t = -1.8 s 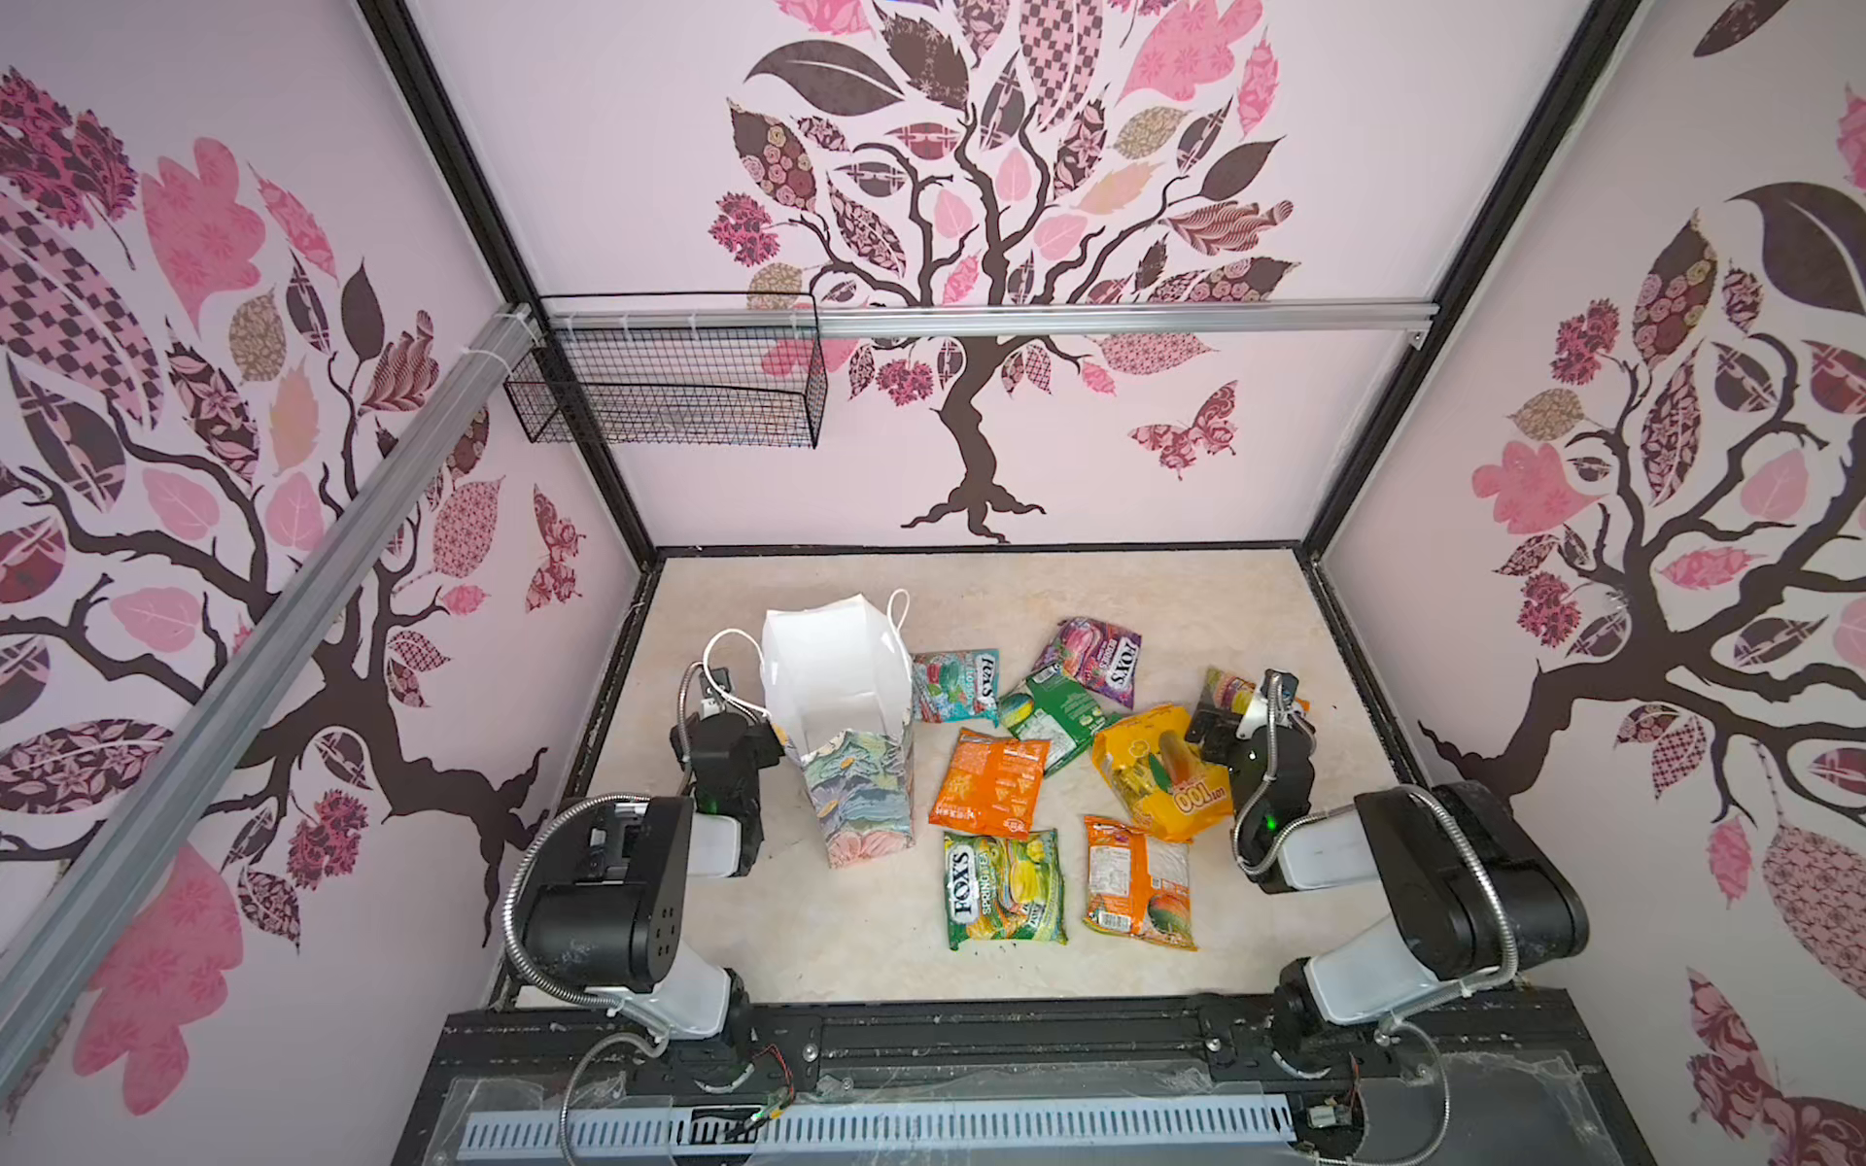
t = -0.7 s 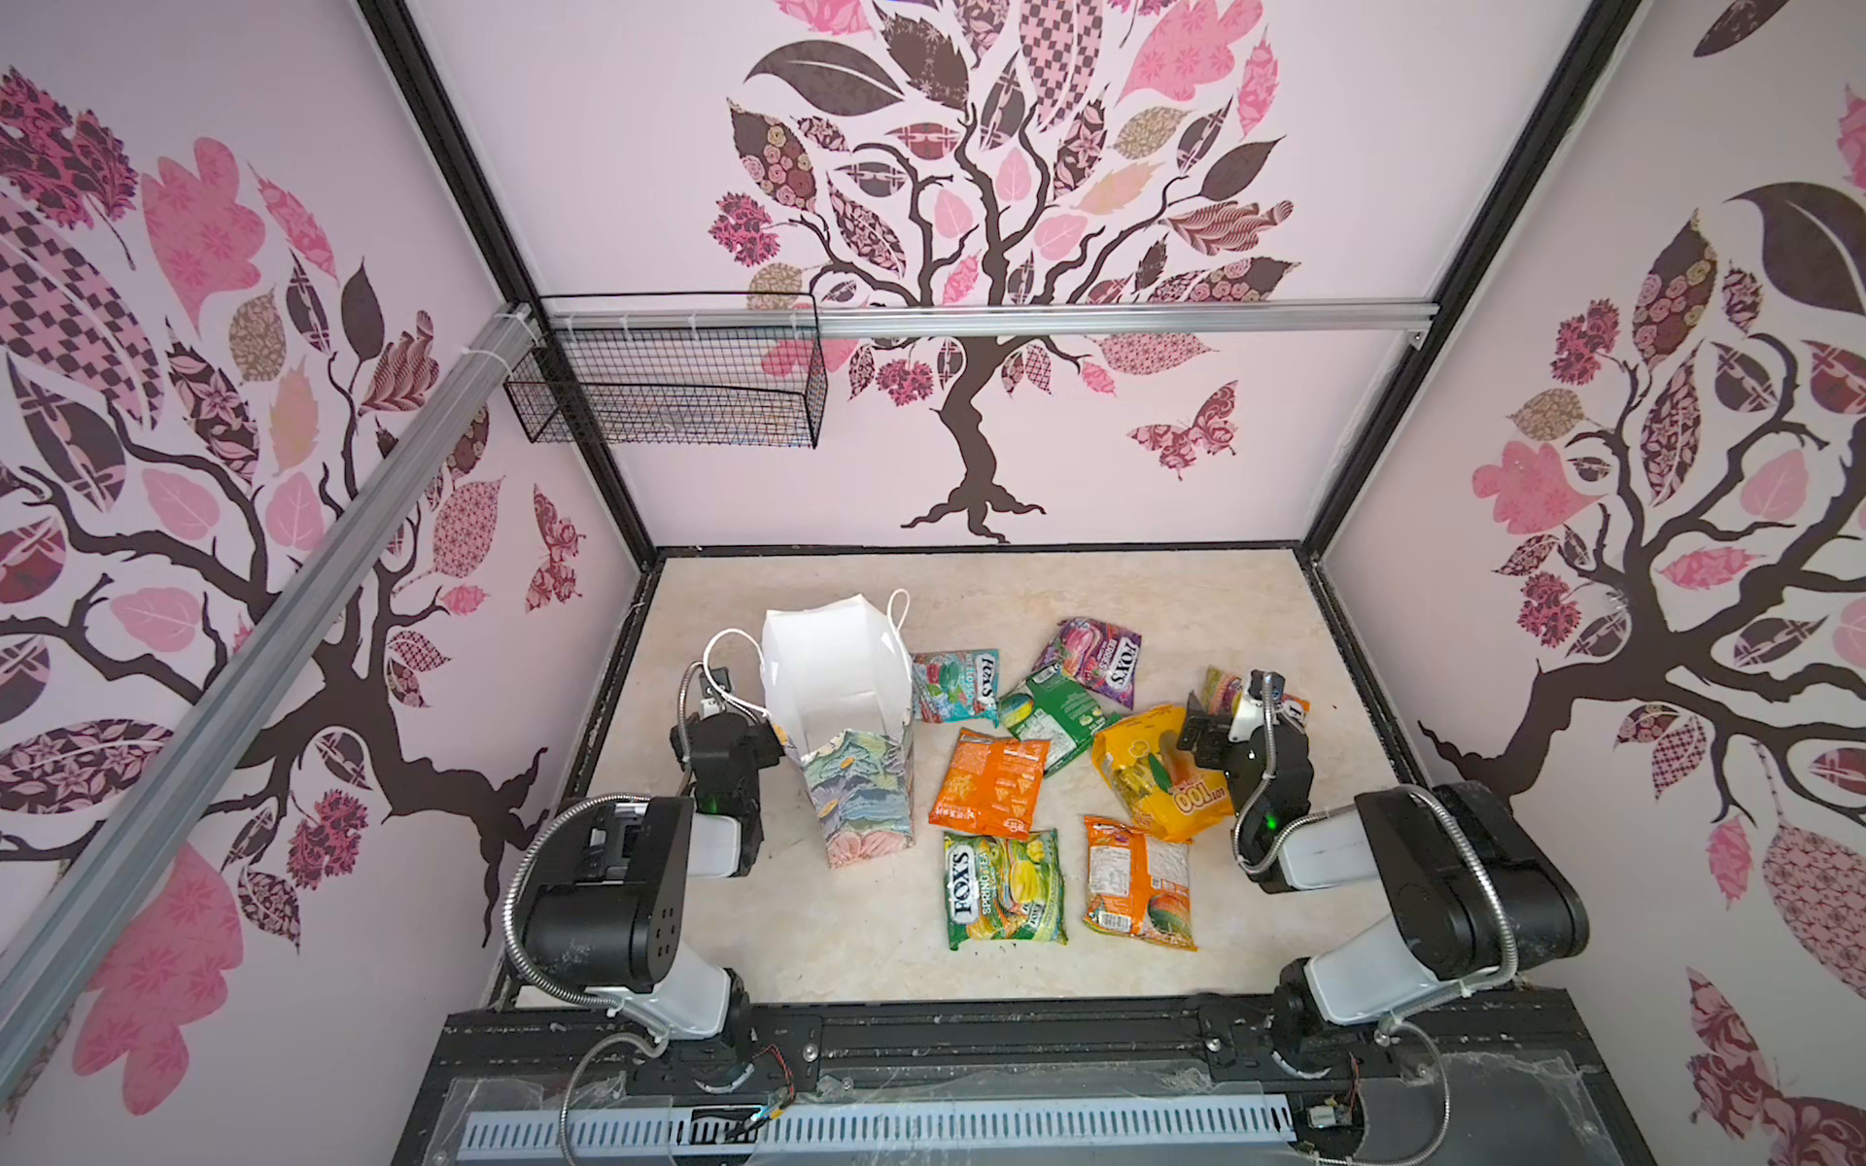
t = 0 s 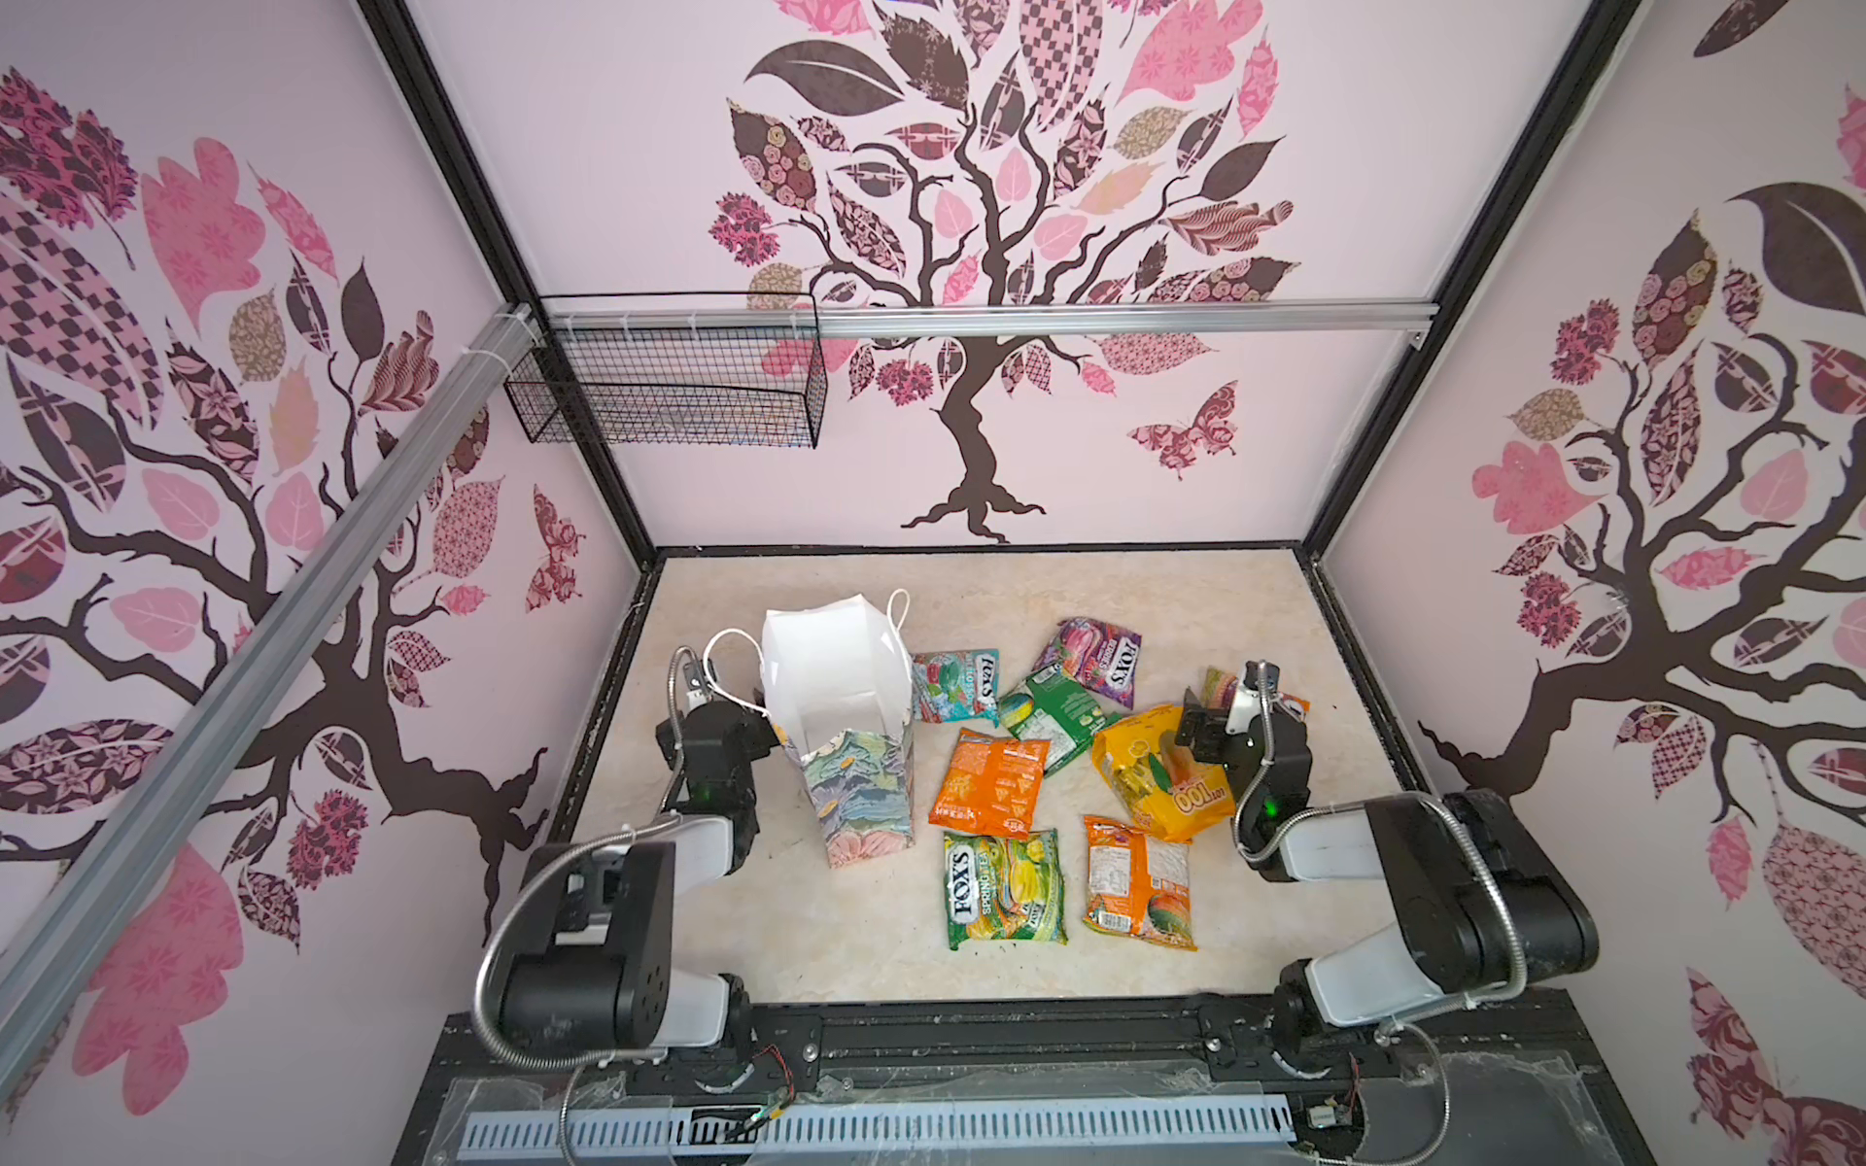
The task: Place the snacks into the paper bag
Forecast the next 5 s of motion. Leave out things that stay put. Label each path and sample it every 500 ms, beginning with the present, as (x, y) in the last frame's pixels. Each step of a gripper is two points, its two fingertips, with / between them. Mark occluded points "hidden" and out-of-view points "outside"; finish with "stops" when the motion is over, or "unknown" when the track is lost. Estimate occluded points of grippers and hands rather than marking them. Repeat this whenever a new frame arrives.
orange snack packet: (988, 781) (988, 781) (988, 781) (988, 781) (988, 781) (988, 781) (988, 781) (987, 779) (986, 777) (993, 764) (992, 740)
left gripper: (679, 703)/(761, 703) (653, 678)/(722, 690) (666, 699)/(728, 711) (701, 703)/(736, 729) (723, 691)/(742, 720) (733, 683)/(748, 714) (742, 677)/(754, 709) stops
right gripper: (1187, 691)/(1257, 688) (1104, 664)/(1162, 642) (1050, 722)/(1068, 670) (1050, 751)/(1057, 698) (1048, 764)/(1056, 728) (1036, 776)/(1047, 747) (1023, 788)/(1037, 763) (1021, 788)/(1033, 770) (1023, 786)/(1031, 773) (1023, 769)/(1029, 760) (1018, 746)/(1024, 737)

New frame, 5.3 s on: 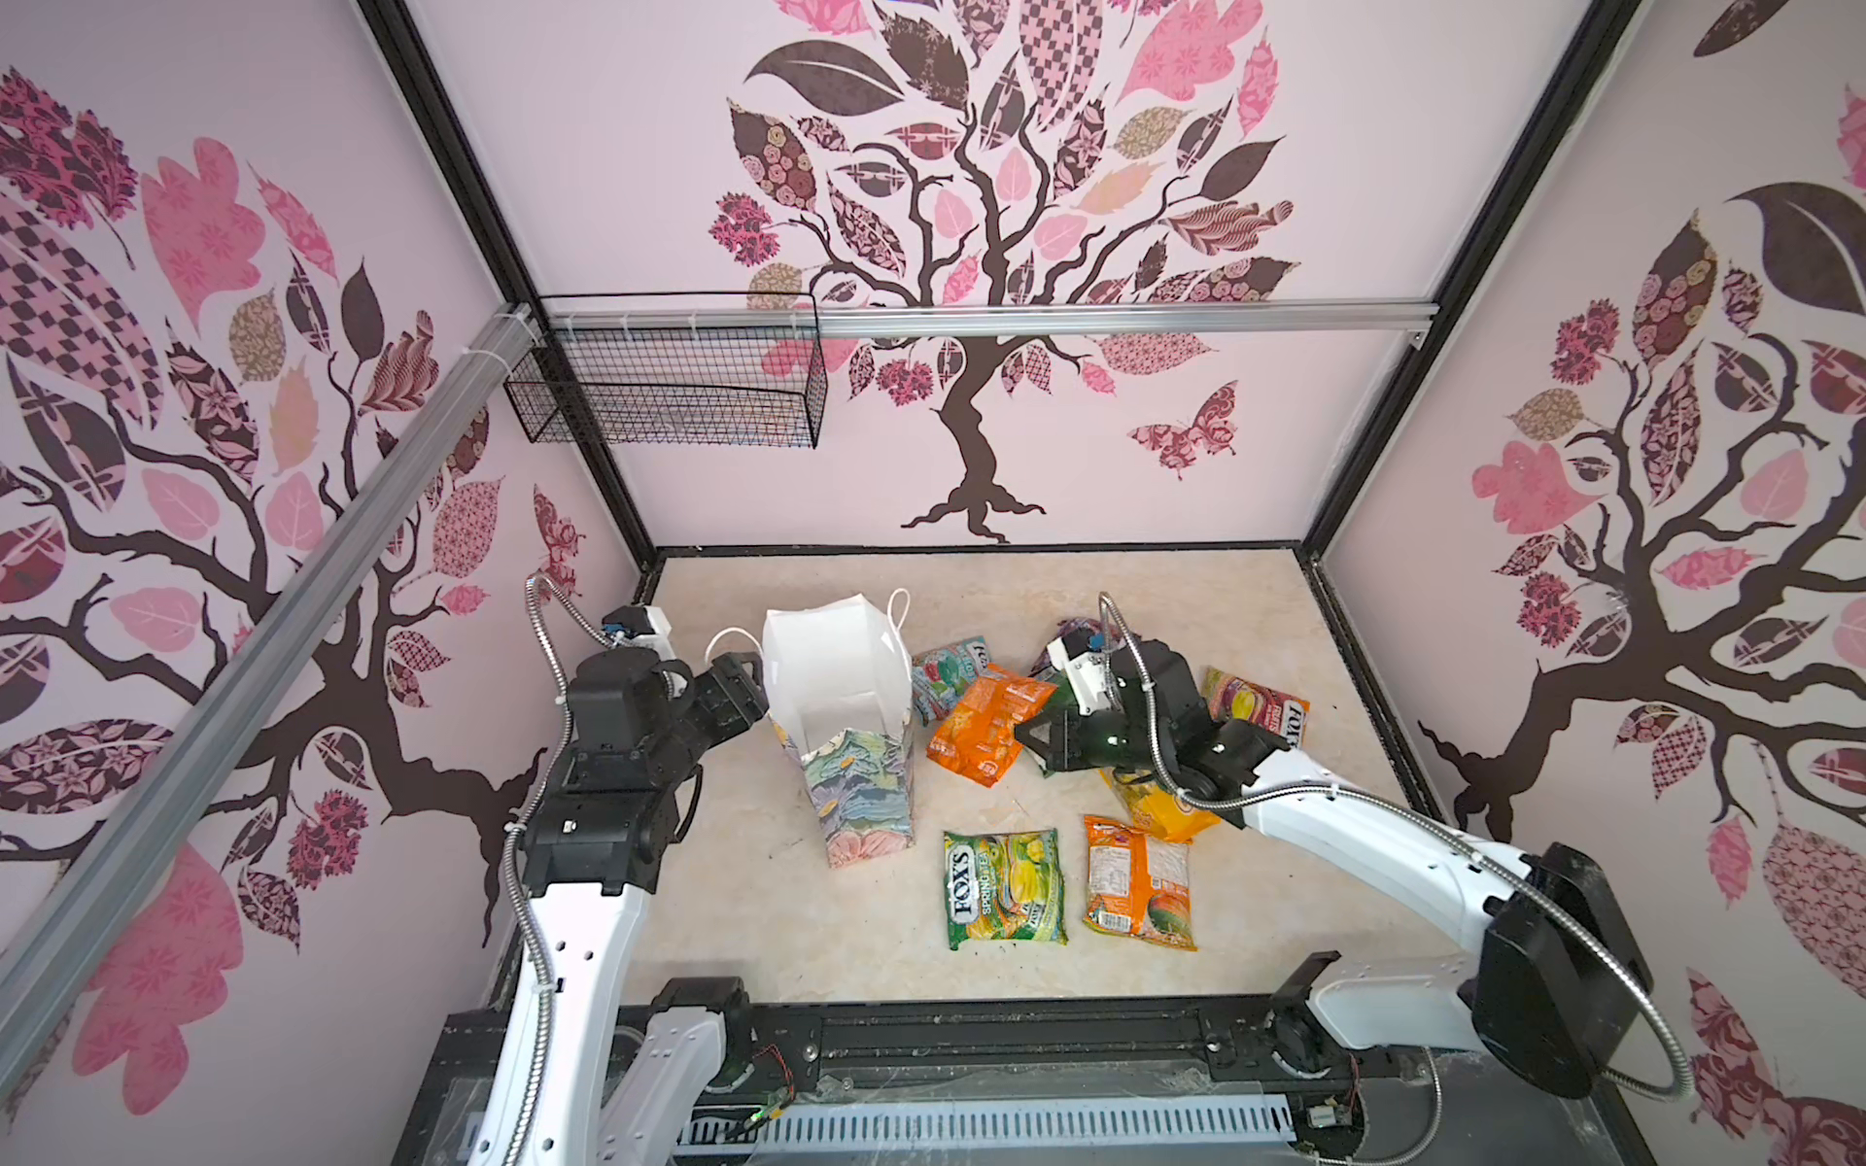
orange snack packet: (988, 726) (1021, 711) (1039, 672) (1002, 639) (932, 612) (883, 623) (869, 621) (851, 616) (834, 627) (841, 652) (840, 668)
right gripper: (1015, 735)/(1021, 726) (1041, 723)/(1047, 715) (1064, 686)/(1070, 677) (1034, 656)/(1040, 647) (974, 632)/(980, 623) (912, 642)/(918, 634) (879, 646)/(885, 637) (852, 649)/(858, 640) (826, 665)/(832, 656) (815, 690)/(822, 680) (808, 709)/(820, 694)

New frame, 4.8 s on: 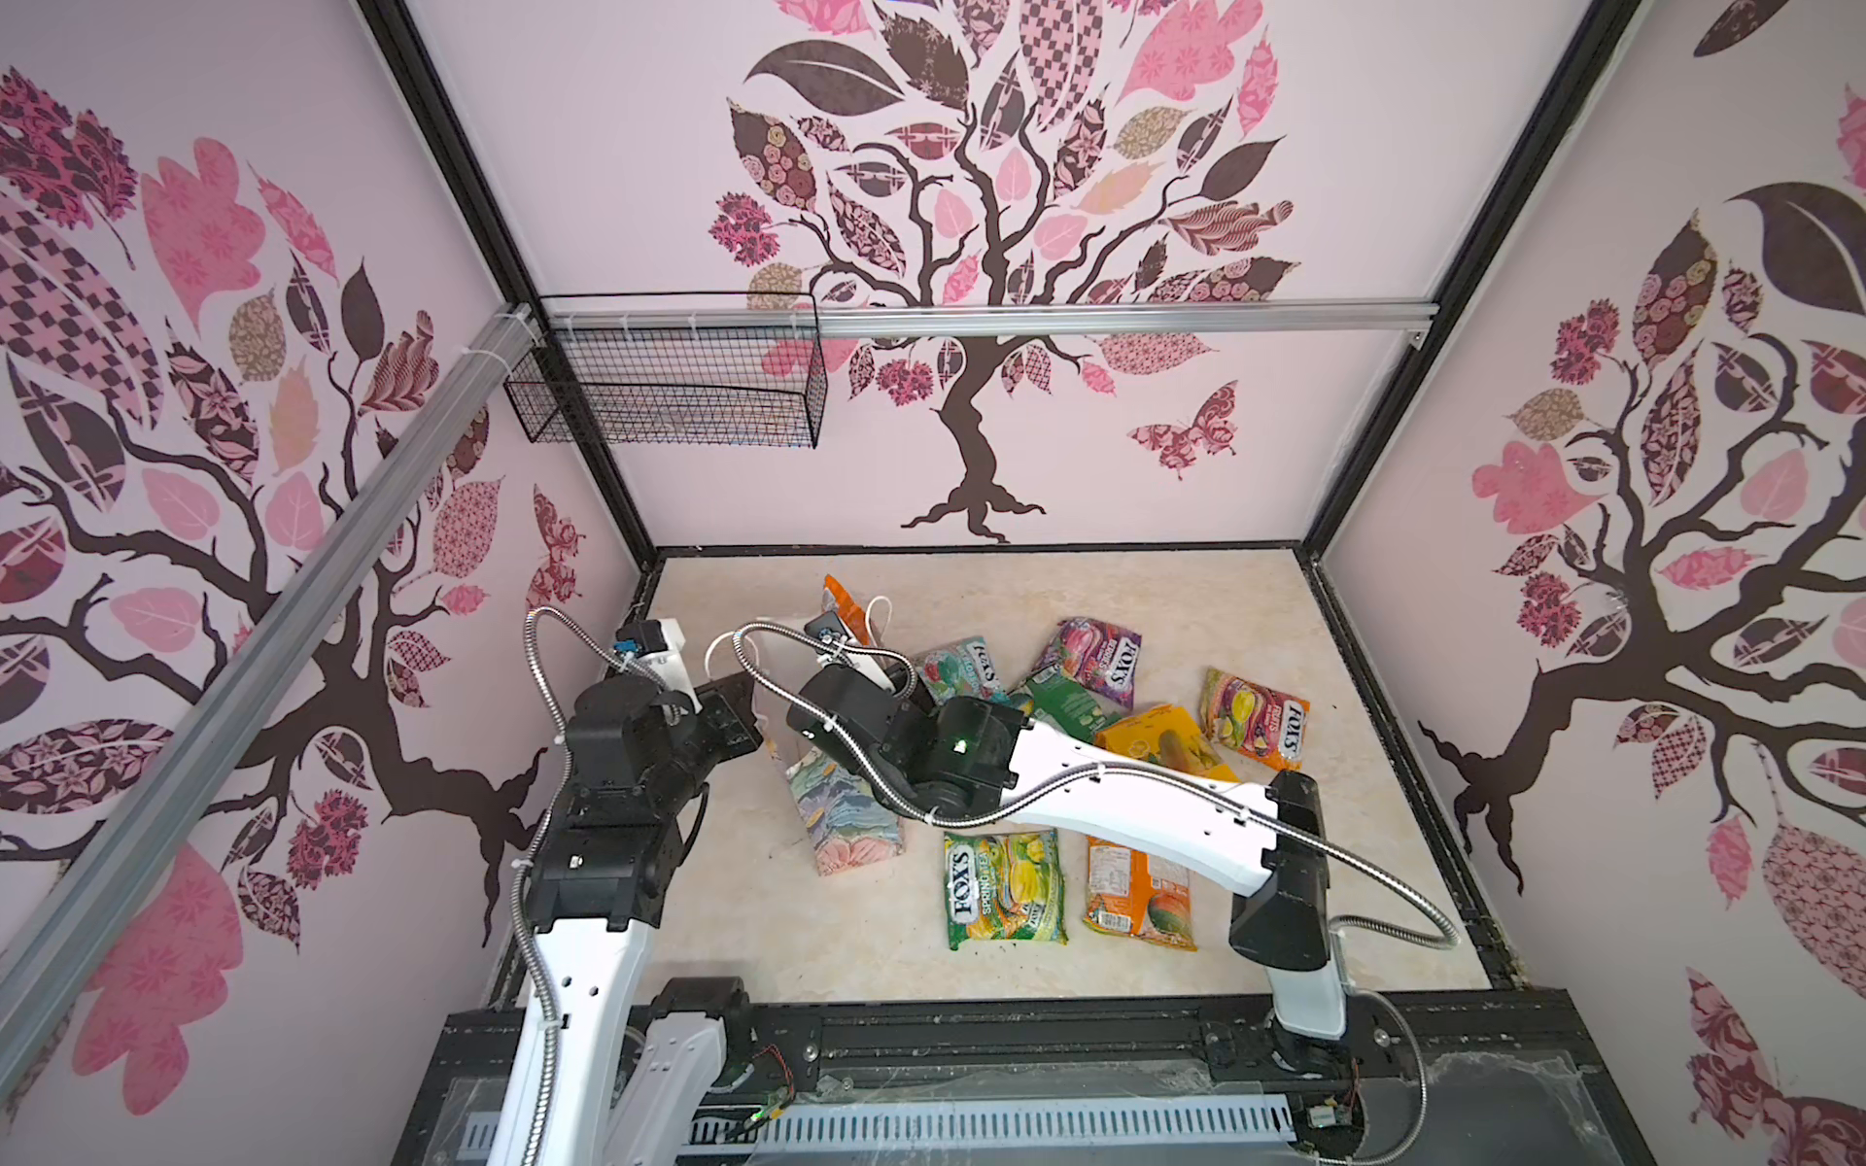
orange snack packet: (840, 668) hidden hidden hidden (837, 746) stops
right gripper: (808, 705)/(816, 694) (809, 714)/(826, 695) (810, 722)/(836, 696) (839, 723)/(867, 693) (906, 735)/(933, 703) (1047, 807)/(1076, 778) (1056, 848)/(1082, 817) (1063, 882)/(1086, 849) (1057, 891)/(1074, 857) (1050, 900)/(1062, 865) (1046, 897)/(1055, 866)

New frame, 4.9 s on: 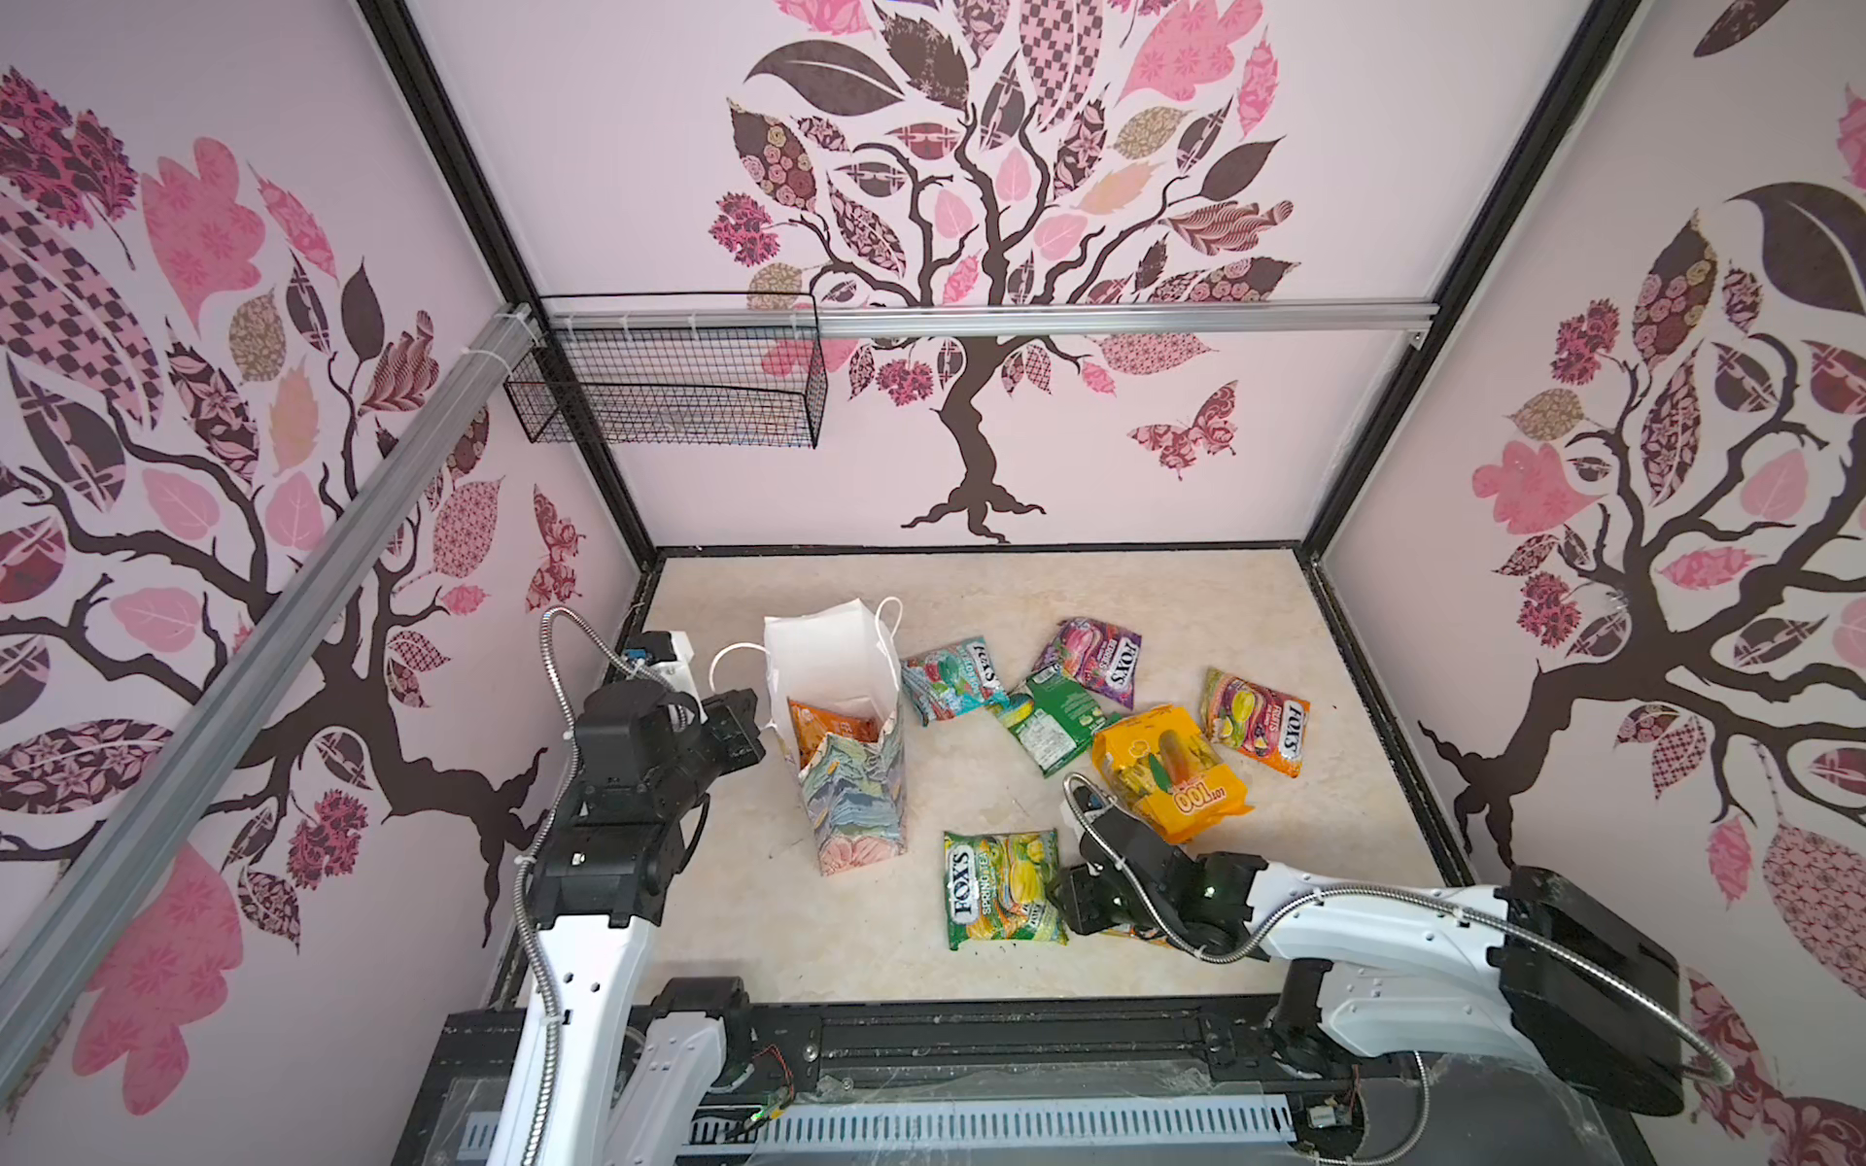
green and yellow Fox's candy packet: (1003, 886) (1003, 886) (1003, 886) (1003, 886) (1000, 889) (1002, 887) (1005, 878) (1018, 842) (1015, 814) (1005, 765) (990, 735)
right gripper: (1047, 898)/(1055, 866) (1044, 895)/(1051, 869) (1041, 892)/(1046, 872) (1041, 886)/(1044, 877) (1041, 883)/(1044, 874) (1046, 878)/(1049, 869) (1045, 866)/(1048, 857) (1028, 835)/(1031, 826) (1021, 811)/(1024, 802) (1008, 762)/(1011, 753) (996, 727)/(999, 718)

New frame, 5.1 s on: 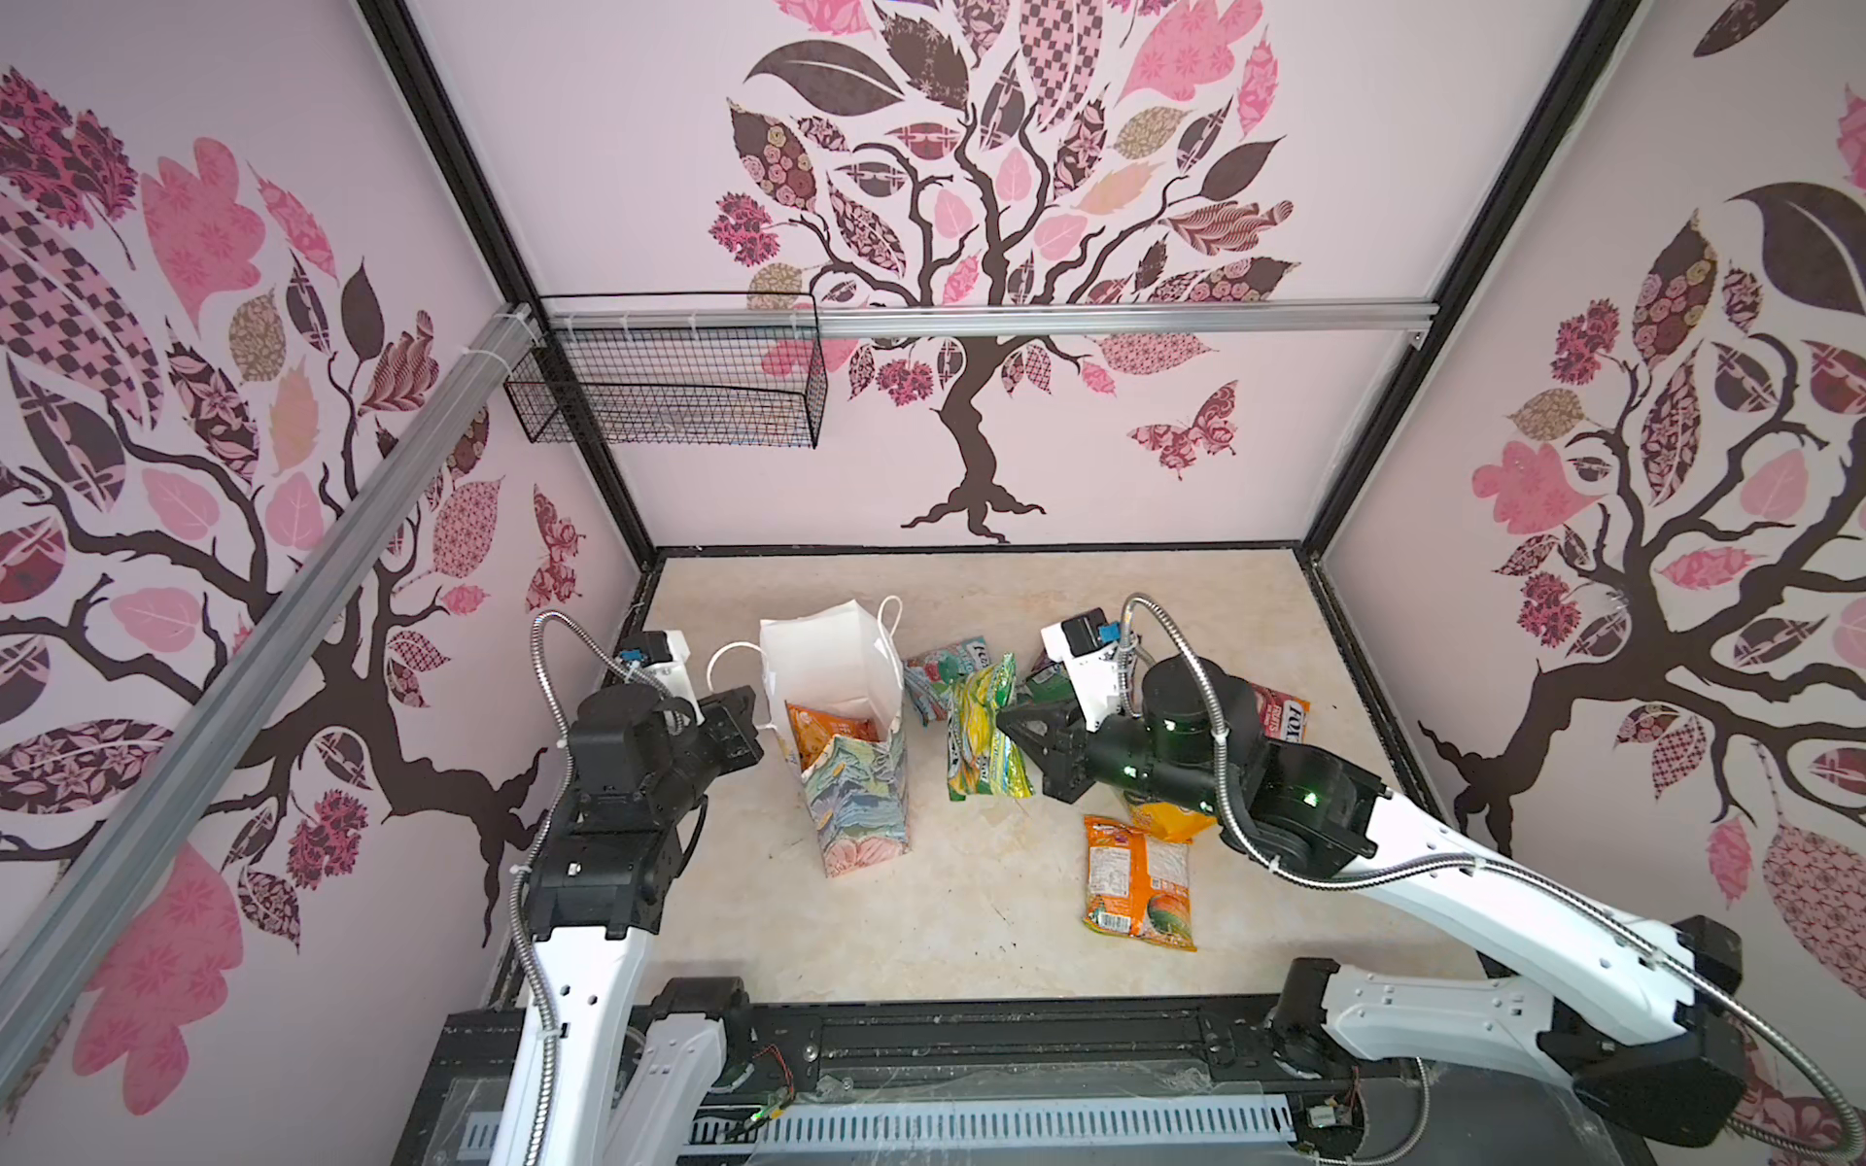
green and yellow Fox's candy packet: (988, 732) (971, 694) (948, 653) (907, 635) (857, 641) (808, 647) (811, 664) (816, 680) (820, 691) (824, 689) (841, 718)
right gripper: (994, 723)/(997, 714) (980, 682)/(983, 673) (953, 638)/(956, 630) (902, 609)/(905, 600) (848, 615)/(851, 606) (793, 621)/(796, 612) (795, 639)/(798, 630) (798, 656)/(802, 647) (802, 665)/(808, 656) (806, 667)/(814, 654) (806, 655)/(836, 646)

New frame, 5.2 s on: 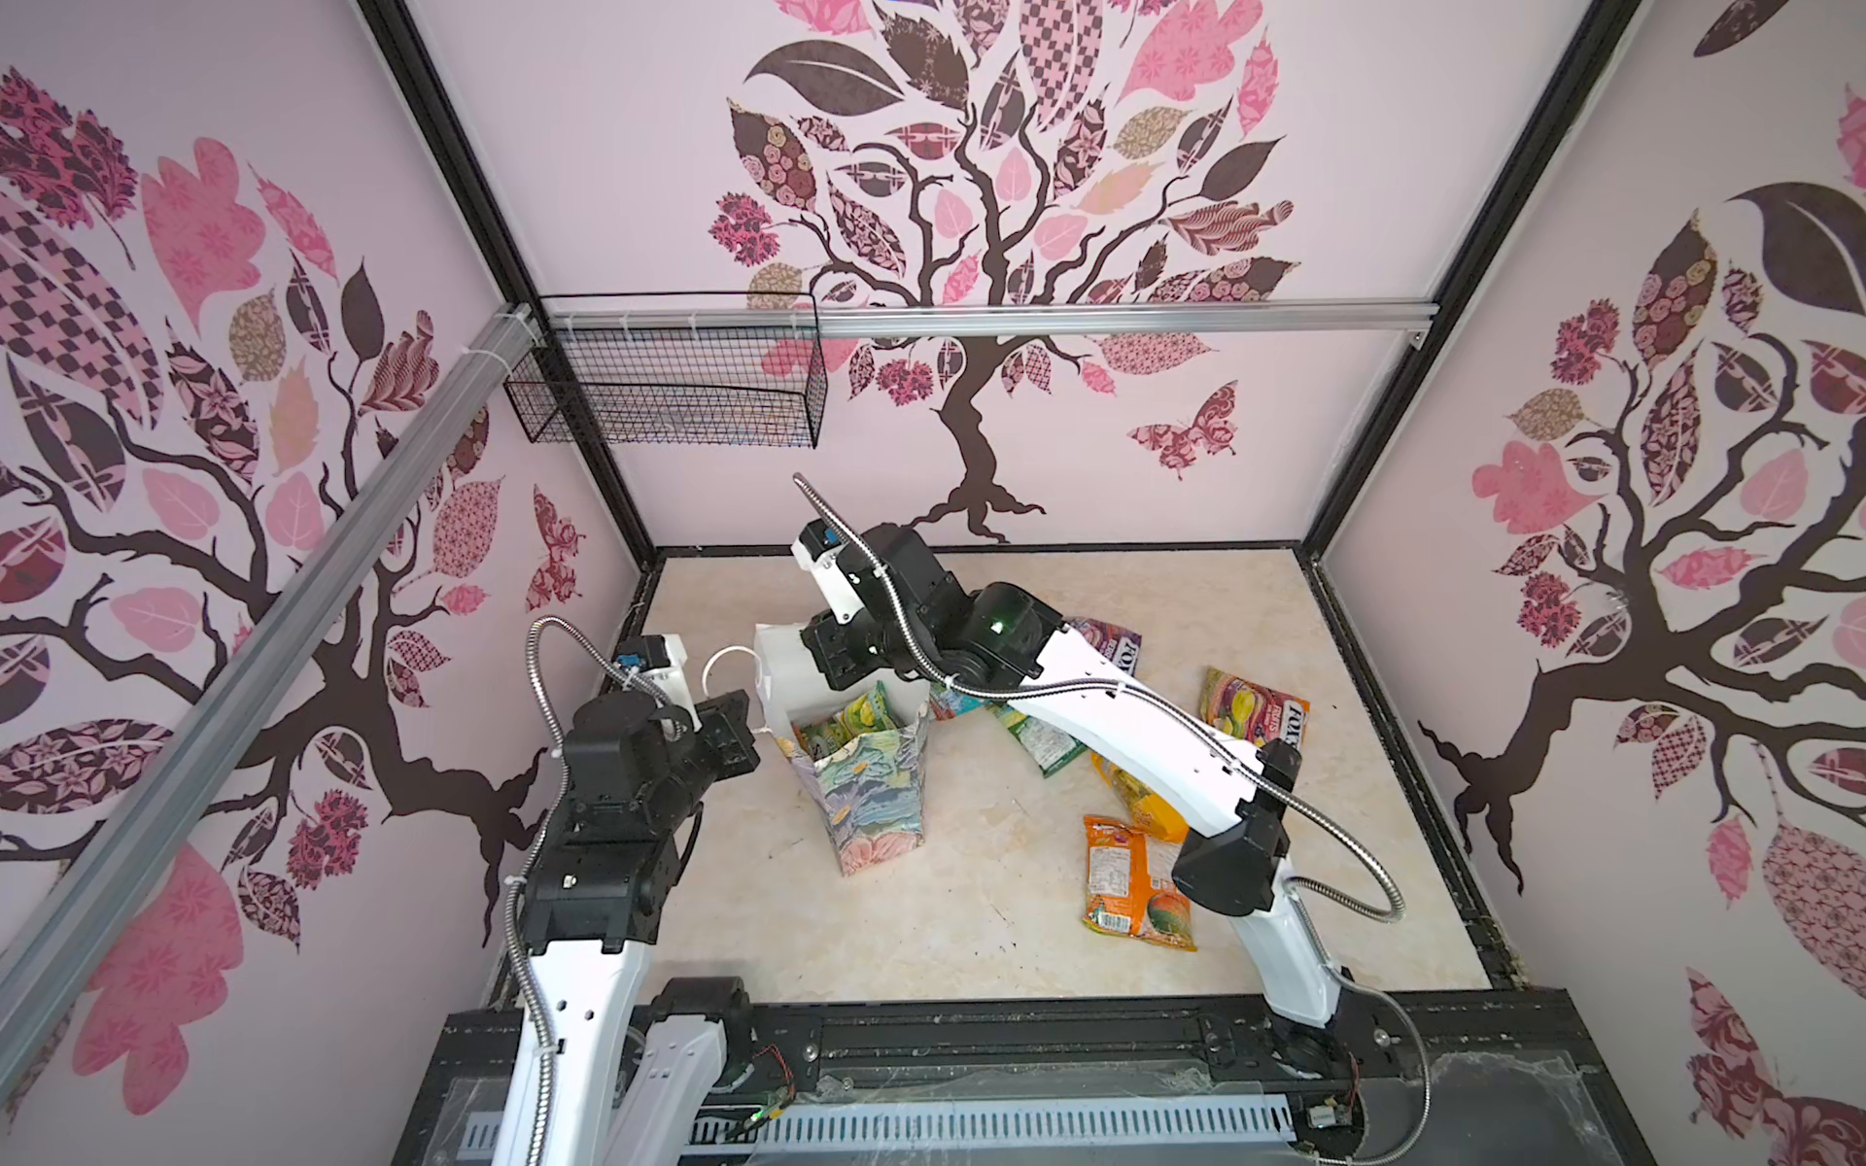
orange and white snack packet: (1137, 880) (1137, 880) (1137, 880) (1137, 880) (1137, 880) (1137, 880) (1137, 880) (1093, 877) stops
right gripper: (805, 647)/(848, 641) (851, 761)/(881, 729) (971, 791)/(1003, 765) (1090, 822)/(1125, 802) (1125, 866)/(1160, 842) (1123, 889)/(1155, 860) (1105, 915)/(1117, 872) (1035, 901)/(1047, 863) (1038, 904)/(1044, 863) (1128, 882)/(1136, 839) (1130, 885)/(1141, 844)

